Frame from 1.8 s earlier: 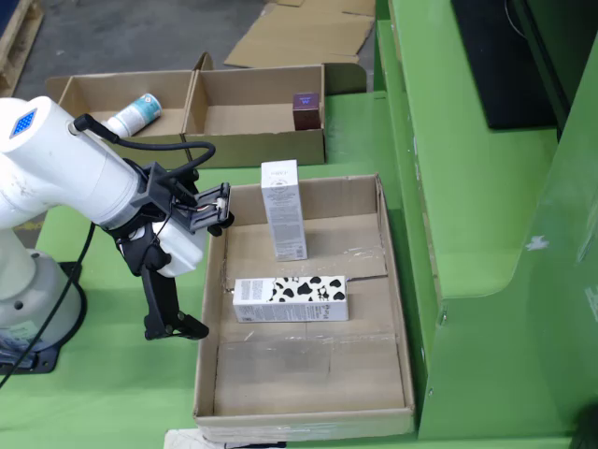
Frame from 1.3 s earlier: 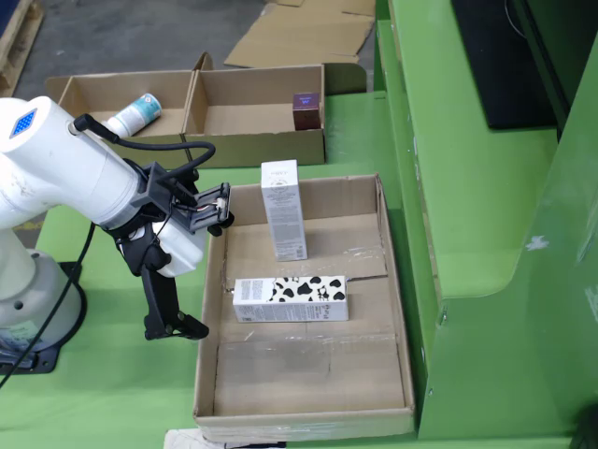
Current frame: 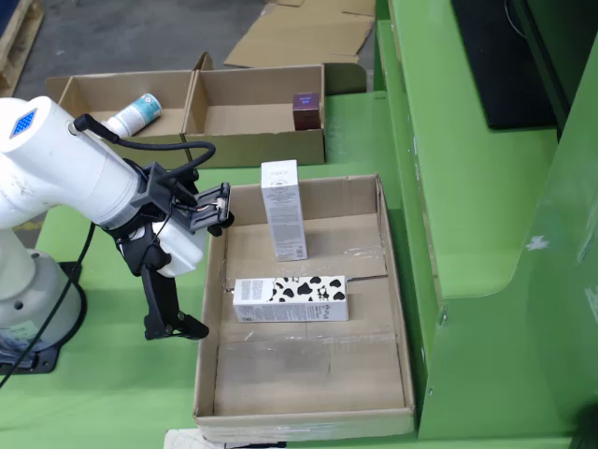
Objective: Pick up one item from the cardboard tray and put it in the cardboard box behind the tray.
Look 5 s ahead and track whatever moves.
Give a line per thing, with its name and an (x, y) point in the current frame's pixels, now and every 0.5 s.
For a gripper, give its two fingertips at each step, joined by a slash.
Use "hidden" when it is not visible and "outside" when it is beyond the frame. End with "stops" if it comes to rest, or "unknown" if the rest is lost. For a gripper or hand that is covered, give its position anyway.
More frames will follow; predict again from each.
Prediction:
robot's right gripper: (217, 244)/(206, 333) (217, 244)/(206, 333) (217, 244)/(206, 333) (217, 244)/(206, 333) (217, 244)/(206, 333) (217, 244)/(206, 333) (218, 244)/(207, 333) (221, 230)/(208, 314) (226, 201)/(213, 277) (239, 178)/(234, 248) (253, 195)/(246, 262)

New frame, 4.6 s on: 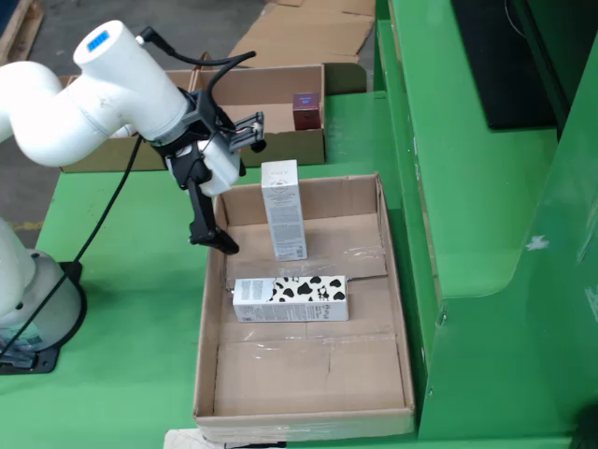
robot's right gripper: (243, 179)/(237, 248) (253, 200)/(247, 266) (250, 231)/(244, 293) (284, 196)/(281, 265) (288, 185)/(285, 259) (281, 187)/(278, 262) (278, 192)/(275, 267) (278, 192)/(275, 267) (275, 175)/(278, 246) (267, 151)/(278, 215) (264, 140)/(279, 201)

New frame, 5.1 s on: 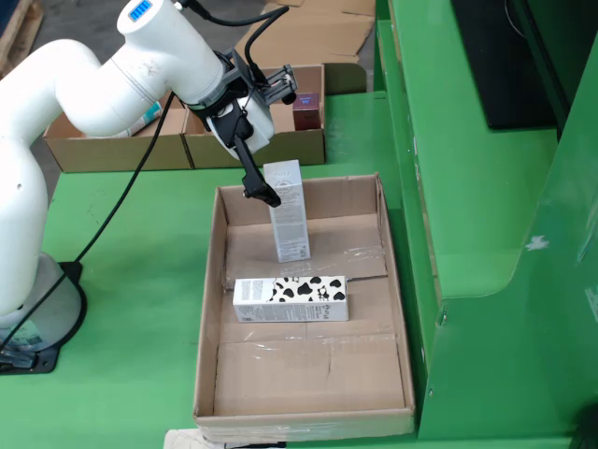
robot's right gripper: (264, 140)/(279, 201) (265, 141)/(279, 203) (269, 162)/(282, 225) (268, 170)/(280, 232) (268, 170)/(280, 232) (267, 180)/(280, 238) (276, 157)/(291, 217) (276, 157)/(291, 217) (276, 157)/(291, 217) (278, 160)/(292, 217) (284, 174)/(294, 213)

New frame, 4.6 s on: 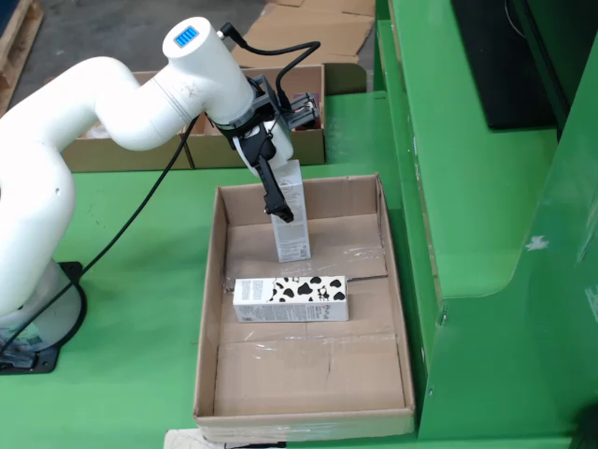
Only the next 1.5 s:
robot's right gripper: (279, 163)/(292, 217) (285, 176)/(294, 212) (289, 186)/(295, 210) (289, 186)/(295, 210)

